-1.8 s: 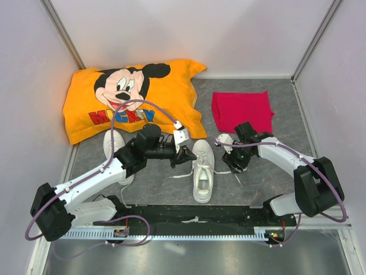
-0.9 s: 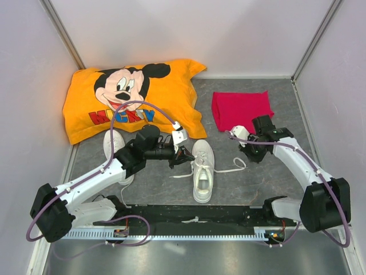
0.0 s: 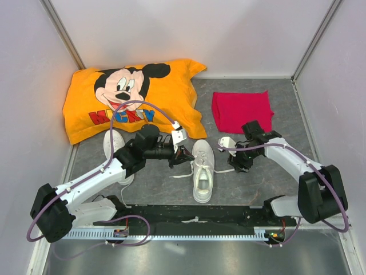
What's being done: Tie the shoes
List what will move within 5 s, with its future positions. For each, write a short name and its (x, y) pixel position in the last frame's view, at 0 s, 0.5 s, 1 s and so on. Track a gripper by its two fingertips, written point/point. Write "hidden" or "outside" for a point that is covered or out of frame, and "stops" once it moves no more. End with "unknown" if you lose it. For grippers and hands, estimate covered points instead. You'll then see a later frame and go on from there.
white shoelace: (204, 167) (204, 167) (201, 163) (195, 164) (194, 166) stops
robot's left gripper: (195, 158)/(195, 158) (194, 158)/(194, 158) (195, 159)/(195, 159) (195, 161)/(195, 161) (195, 161)/(195, 161) (195, 160)/(195, 160) (196, 160)/(196, 160) (182, 150)/(185, 159) (177, 154)/(176, 164) (179, 153)/(176, 161) (176, 163)/(176, 163)
robot's right gripper: (236, 171)/(237, 162) (237, 170)/(237, 167) (229, 135)/(229, 135) (183, 135)/(183, 135) (194, 139)/(199, 130) (198, 160)/(199, 152) (196, 161)/(196, 158) (197, 159)/(197, 159) (199, 159)/(199, 159) stops

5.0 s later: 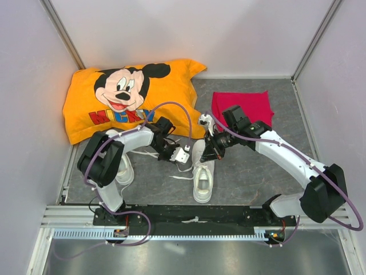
white shoelace: (194, 168) (195, 163) (193, 165) (196, 167) (200, 171) (202, 172) stops
robot's left gripper: (176, 163)/(176, 163) (166, 135)/(166, 135) (160, 150)/(160, 150) (176, 187)/(176, 187) (218, 191)/(218, 191) (240, 177)/(240, 178) (204, 145)/(203, 152) (192, 152)/(192, 158) (195, 154)/(195, 159) (195, 157)/(195, 162) (195, 160)/(195, 160)

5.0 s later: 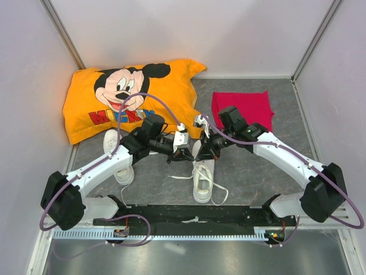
robot's left gripper: (194, 160)/(194, 160) (193, 160)/(193, 160) (193, 158)/(193, 158) (194, 158)/(194, 158) (193, 158)/(193, 158) (191, 160)/(191, 160) (187, 163)/(187, 163) (186, 164)/(186, 164) (189, 158)/(189, 158) (190, 157)/(190, 157) (182, 157)/(182, 157)
robot's right gripper: (196, 159)/(196, 159) (200, 162)/(202, 154) (210, 173)/(212, 166) (211, 180)/(212, 173) (210, 181)/(210, 174) (210, 179)/(210, 175) (211, 179)/(211, 176) (211, 179)/(211, 177) (211, 179)/(211, 176) (211, 179)/(211, 176) (214, 178)/(214, 173)

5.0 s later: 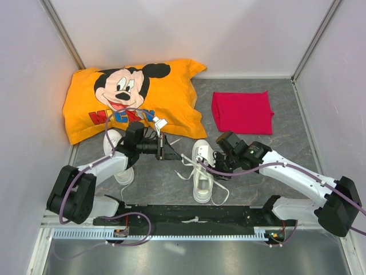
robot's left gripper: (182, 158)/(182, 158) (181, 162)/(182, 162) (178, 158)/(180, 160) (175, 157)/(177, 159) (174, 155)/(177, 163) (190, 160)/(192, 173) (199, 164)/(201, 177) (200, 166)/(201, 174) (200, 168)/(200, 168) (199, 170)/(199, 170) (199, 173)/(199, 173)
robot's right gripper: (214, 179)/(215, 173) (213, 184)/(213, 175) (213, 184)/(213, 178) (213, 180)/(213, 180) (212, 175)/(212, 175) (207, 171)/(207, 171) (202, 167)/(202, 167) (200, 166)/(200, 166) (199, 165)/(199, 165) (201, 170)/(204, 161) (200, 172)/(200, 162)

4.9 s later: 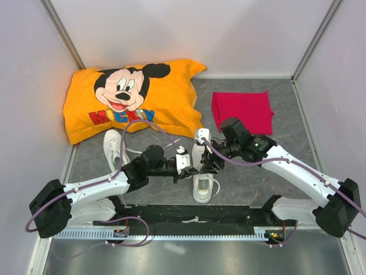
robot's left gripper: (199, 172)/(199, 172) (199, 174)/(199, 174) (199, 175)/(199, 175) (199, 173)/(199, 174) (196, 165)/(197, 172) (195, 161)/(197, 168) (195, 160)/(197, 168) (197, 161)/(198, 166) (196, 163)/(196, 163) (195, 169)/(195, 169) (196, 169)/(196, 169)
robot's right gripper: (200, 172)/(201, 162) (200, 169)/(200, 168) (198, 173)/(198, 164) (198, 171)/(198, 171) (197, 165)/(197, 165) (197, 164)/(197, 164) (196, 163)/(196, 163) (196, 161)/(196, 161) (196, 161)/(196, 161) (202, 148)/(204, 144) (202, 161)/(203, 156)

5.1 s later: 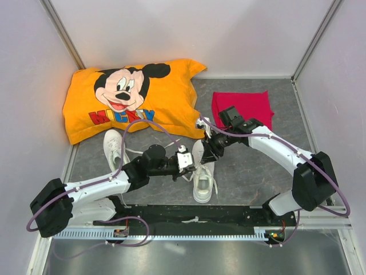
robot's left gripper: (196, 169)/(196, 169) (196, 170)/(196, 170) (197, 169)/(197, 169) (198, 166)/(198, 166) (200, 162)/(200, 162) (204, 162)/(204, 162) stops
robot's right gripper: (201, 162)/(203, 158) (202, 162)/(202, 162) (202, 158)/(202, 158) (202, 159)/(202, 159) (202, 160)/(202, 160) (203, 158)/(204, 156) (211, 163)/(212, 154) (211, 165)/(211, 155) (206, 162)/(205, 152) (207, 168)/(205, 157) (205, 166)/(204, 160)

